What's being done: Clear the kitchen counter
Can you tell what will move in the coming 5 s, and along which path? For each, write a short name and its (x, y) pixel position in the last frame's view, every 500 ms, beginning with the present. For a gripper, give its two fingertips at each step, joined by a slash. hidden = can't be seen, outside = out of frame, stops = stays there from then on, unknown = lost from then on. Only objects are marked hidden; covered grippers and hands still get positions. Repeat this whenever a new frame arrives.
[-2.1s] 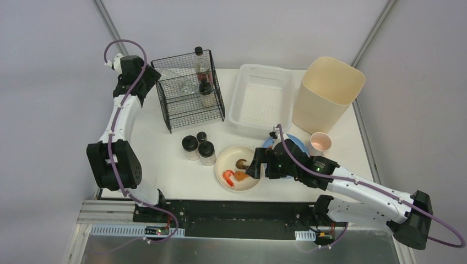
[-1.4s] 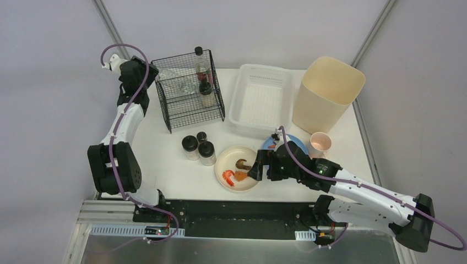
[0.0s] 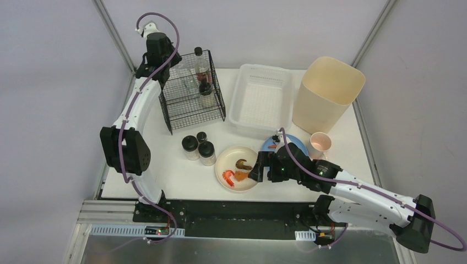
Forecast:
robot's left gripper: (173, 54)/(177, 52) (187, 43)/(189, 42) (182, 53)/(196, 48) (181, 80)/(199, 75) (183, 122)/(202, 119) (179, 143)/(199, 139) (179, 145)/(199, 142) (179, 146)/(199, 143) (179, 145)/(198, 142) stops

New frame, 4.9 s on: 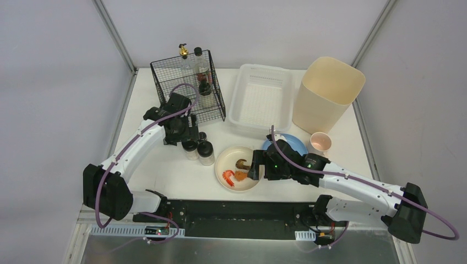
black-lidded glass jar: (190, 149) (190, 149) (191, 148) (190, 148) (187, 146) (186, 130) (187, 104) (180, 90) (178, 87) (181, 94) (183, 100)
robot's left gripper: (177, 142)/(196, 140) (178, 143)/(196, 140) (182, 145)/(199, 143) (181, 145)/(197, 144) (180, 145)/(193, 144) (176, 127)/(191, 127) (176, 99)/(191, 98) (169, 81)/(183, 78) (168, 79)/(182, 75) (172, 89)/(185, 86) (174, 96)/(186, 93)

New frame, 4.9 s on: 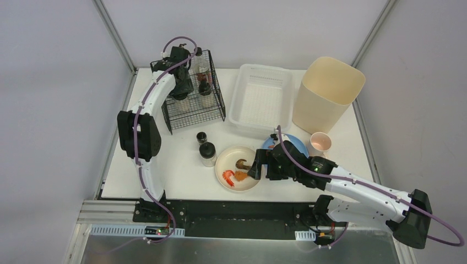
black-lidded glass jar: (208, 155) (208, 155) (208, 155) (208, 155) (208, 155) (208, 155) (208, 155) (208, 155) (208, 155) (209, 154) (217, 135)
robot's left gripper: (174, 95)/(186, 92) (173, 96)/(189, 92) (166, 87)/(187, 82) (176, 106)/(199, 104) (181, 129)/(204, 128) (193, 147)/(216, 147) (198, 150)/(220, 152) (197, 149)/(218, 152) (201, 149)/(215, 151) (201, 150)/(215, 152) (208, 132)/(223, 134)
robot's right gripper: (249, 173)/(267, 173) (249, 173)/(267, 173) (248, 173)/(267, 173) (247, 172)/(266, 172) (236, 164)/(256, 163) (233, 162)/(253, 160) (237, 165)/(257, 164) stops

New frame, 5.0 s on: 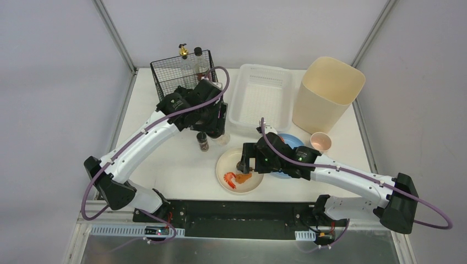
black-lidded glass jar: (218, 133) (213, 108) (207, 98) (207, 101) (208, 104) stops
robot's left gripper: (208, 129)/(223, 131) (203, 102)/(218, 103) (197, 91)/(212, 92) (197, 95)/(211, 95) (200, 98)/(213, 98) (201, 101)/(214, 102) (198, 103)/(216, 103) (189, 97)/(210, 97) (186, 125)/(208, 128) (189, 135)/(210, 137) (197, 136)/(213, 138)

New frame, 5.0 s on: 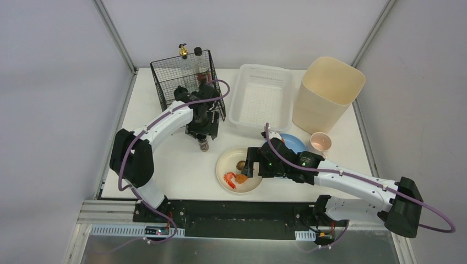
small spice shaker: (203, 141) (201, 128) (199, 115) (190, 102) (184, 104) (186, 111) (186, 112) (186, 112) (186, 112) hidden (186, 112)
robot's left gripper: (197, 136)/(213, 138) (199, 139)/(207, 139) (199, 121)/(208, 121) (183, 97)/(192, 97) (179, 103)/(188, 102) (181, 109)/(190, 108) (181, 111)/(190, 110) (177, 111)/(194, 110) (175, 112)/(194, 110) (179, 125)/(198, 124) (185, 140)/(203, 141)
robot's right gripper: (242, 172)/(262, 171) (242, 172)/(262, 171) (242, 172)/(262, 171) (242, 172)/(262, 171) (242, 172)/(262, 171) (243, 172)/(262, 172) (243, 173)/(263, 172) (244, 173)/(263, 172) (247, 168)/(267, 168) (256, 173)/(276, 176) (257, 173)/(274, 180)

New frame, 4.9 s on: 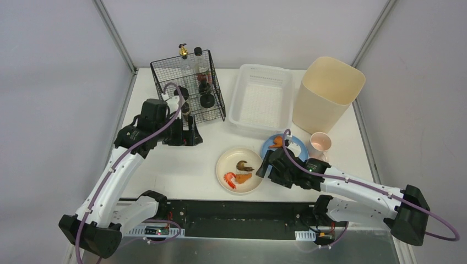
cream plate: (239, 171) (239, 171) (239, 171) (237, 170) (235, 166) (235, 147) (255, 107) (285, 74) (326, 67) (346, 66) (357, 68)
red shrimp: (230, 179) (230, 179) (230, 179) (227, 178) (225, 176) (223, 159) (242, 118) (270, 84) (308, 72) (327, 73) (339, 77)
brown shrimp: (244, 166) (244, 166) (244, 166) (242, 165) (239, 162) (238, 142) (258, 103) (289, 72) (330, 67) (347, 68) (355, 71)
orange fried food piece: (243, 178) (243, 178) (243, 178) (240, 176) (238, 173) (238, 156) (257, 116) (286, 84) (323, 76) (339, 77) (347, 83)
robot's left gripper: (184, 138)/(202, 139) (186, 142)/(204, 145) (187, 141)/(205, 145) (187, 141)/(205, 145) (183, 140)/(202, 143) (169, 137)/(190, 137) stops
robot's right gripper: (257, 173)/(275, 180) (256, 174)/(268, 180) (256, 176)/(262, 179) (258, 178)/(258, 178) (256, 174)/(256, 174) (256, 156)/(256, 156) (274, 116)/(274, 116) (305, 90)/(305, 90) (344, 84)/(344, 84) (365, 89)/(365, 89) (376, 85)/(376, 85)

